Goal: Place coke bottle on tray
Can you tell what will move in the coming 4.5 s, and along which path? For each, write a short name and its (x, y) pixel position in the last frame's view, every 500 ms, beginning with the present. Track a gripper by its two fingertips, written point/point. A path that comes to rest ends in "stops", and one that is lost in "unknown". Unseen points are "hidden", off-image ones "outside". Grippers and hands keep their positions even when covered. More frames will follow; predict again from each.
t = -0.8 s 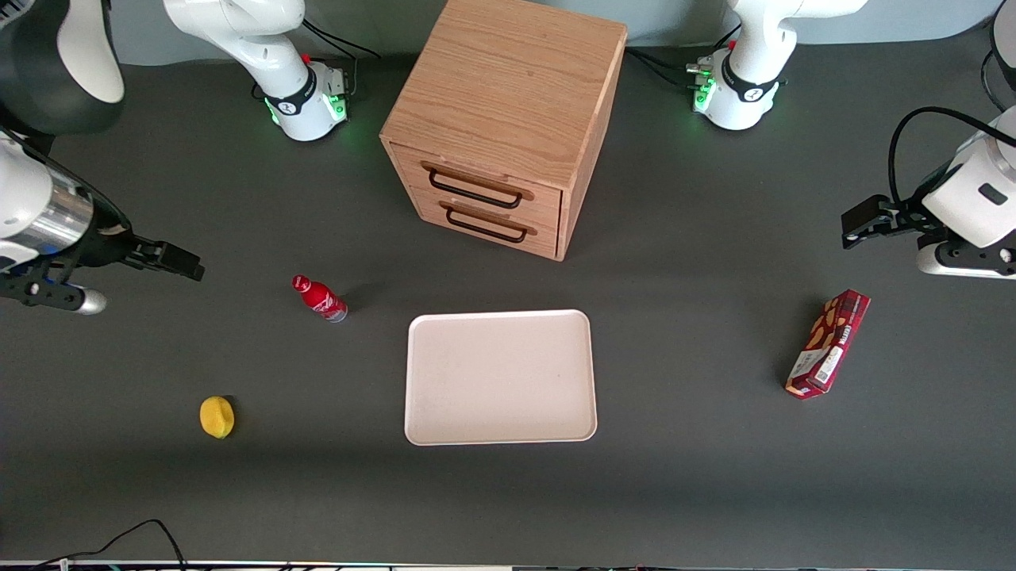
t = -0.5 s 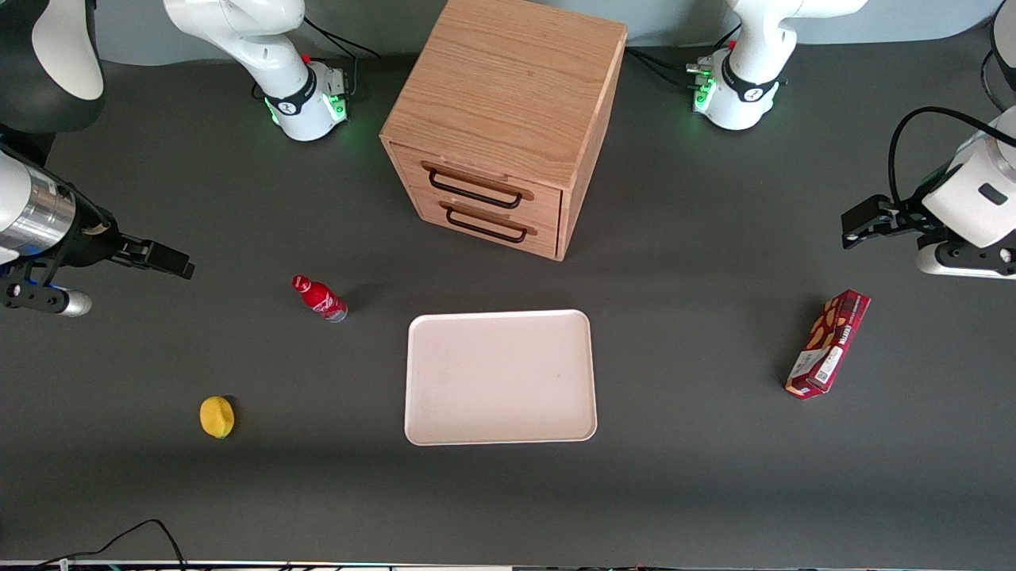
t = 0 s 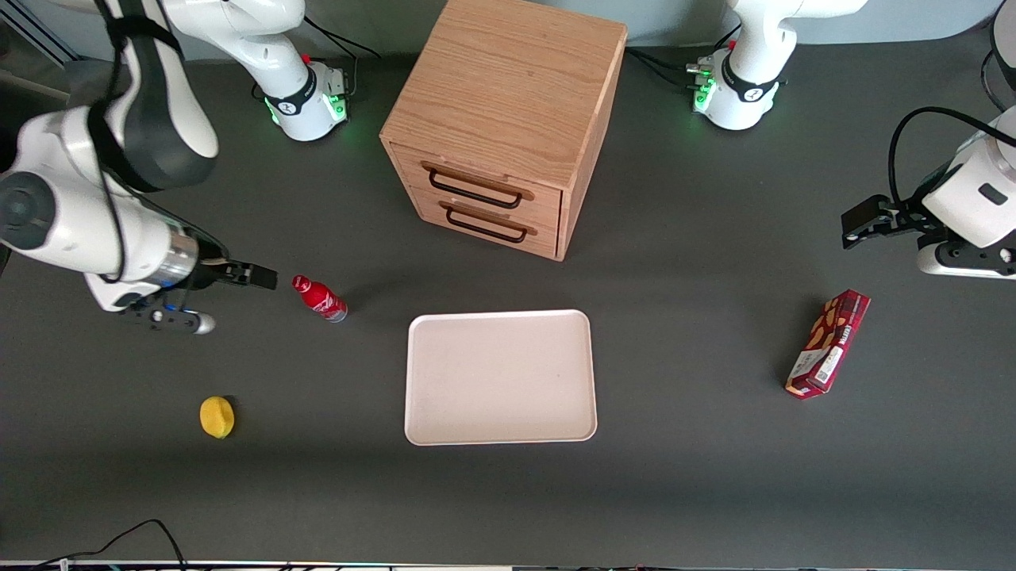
red coke bottle: (321, 298) (321, 298) (323, 299) (310, 298) (308, 332) (332, 368) (381, 395) (419, 416) stops
gripper: (223, 276)/(272, 284) (281, 285)/(323, 292) (297, 287)/(318, 290) (290, 285)/(305, 287) (241, 290)/(260, 292) (342, 379)/(359, 385) (400, 398)/(414, 405) (377, 386)/(412, 406) (198, 299)/(258, 310) (136, 237)/(192, 244)

